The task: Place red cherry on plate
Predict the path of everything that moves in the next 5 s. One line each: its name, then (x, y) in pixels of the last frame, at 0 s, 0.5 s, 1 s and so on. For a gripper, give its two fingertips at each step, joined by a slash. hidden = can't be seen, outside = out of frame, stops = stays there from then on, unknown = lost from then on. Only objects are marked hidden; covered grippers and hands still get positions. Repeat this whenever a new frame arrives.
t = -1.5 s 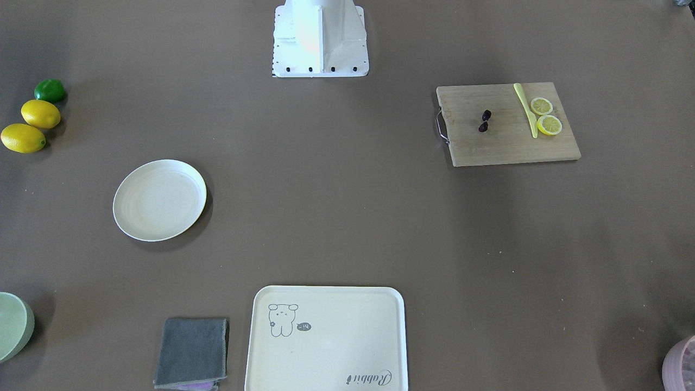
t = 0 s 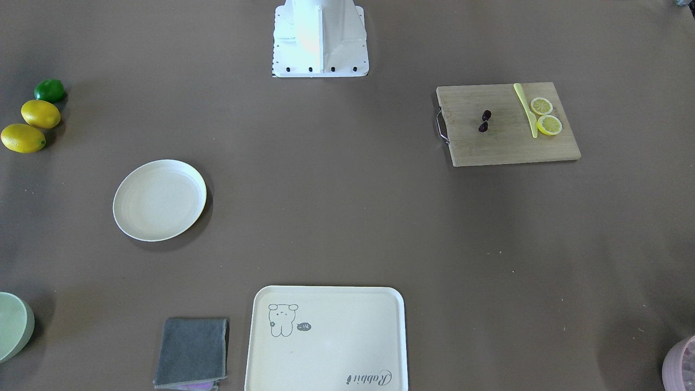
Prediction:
round white plate: (160, 200) (160, 200) (160, 200) (160, 200) (160, 200) (160, 200) (160, 200) (160, 200) (170, 202) (189, 204) (245, 187)
robot's left gripper: outside outside outside outside outside outside outside outside outside outside (694, 153)/(656, 152)
robot's right gripper: outside outside outside outside (13, 146)/outside (109, 170)/(71, 182) (124, 190)/(94, 198) (130, 202)/(102, 208) (124, 206)/(112, 208) (131, 206)/(129, 206) (205, 189)/(203, 190)

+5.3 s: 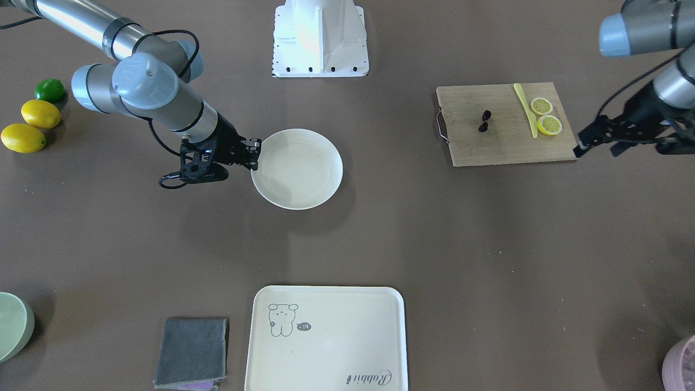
round white plate: (296, 168) (324, 152) (329, 152) stops
dark red cherry pair: (484, 121) (484, 121) (484, 121) (484, 121) (481, 121) (474, 121) (420, 125) (366, 129) (338, 140) (327, 156) (327, 156)
robot's left gripper: (613, 154)/(578, 154) (532, 131)/(499, 131) (513, 124)/(483, 123) (506, 125)/(479, 124) (493, 129)/(480, 128) (478, 127)/(474, 127) (419, 129)/(416, 129) (361, 132)/(358, 132) (348, 136)/(337, 135) (400, 156)/(364, 155) (553, 182)/(513, 177)
robot's right gripper: (255, 167)/(253, 167) (286, 149)/(285, 149) (292, 147)/(290, 147) (303, 146)/(275, 151) (299, 148)/(265, 154) (296, 147)/(262, 153) (262, 147)/(227, 152) (234, 158)/(199, 161) (204, 166)/(168, 170) (173, 171)/(136, 176) (106, 183)/(64, 190)

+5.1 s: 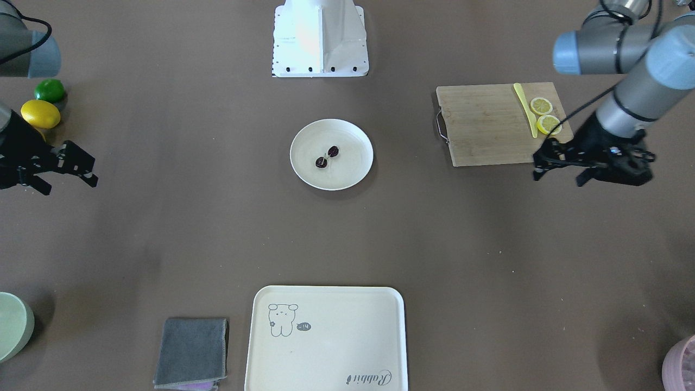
robot's left gripper: (579, 183)/(539, 177) outside/(678, 163) outside outside outside outside outside outside outside outside outside
robot's right gripper: (93, 183)/(50, 191) outside outside outside outside outside outside outside outside outside outside

